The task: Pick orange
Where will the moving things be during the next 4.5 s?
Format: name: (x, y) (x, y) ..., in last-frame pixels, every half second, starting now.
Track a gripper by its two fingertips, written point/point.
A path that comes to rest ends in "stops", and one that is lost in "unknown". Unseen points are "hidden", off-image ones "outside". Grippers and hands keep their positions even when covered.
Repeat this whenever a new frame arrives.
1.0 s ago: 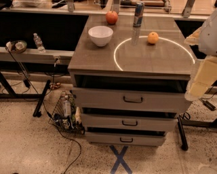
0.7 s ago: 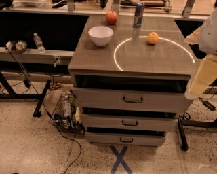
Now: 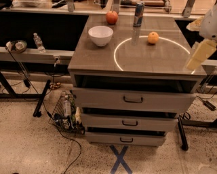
orange: (153, 38) (153, 38) (153, 38) (153, 38) (153, 38) (153, 38) (153, 38) (152, 37) (148, 35) (137, 27)
robot gripper: (186, 69)/(187, 28) (180, 63)/(183, 24) (172, 57)/(178, 24) (163, 51)/(171, 24) (153, 46)/(164, 25) (150, 45)/(159, 29) (147, 43)/(154, 32) (145, 42)/(149, 34) (142, 40)/(146, 33) (132, 33)/(135, 24)

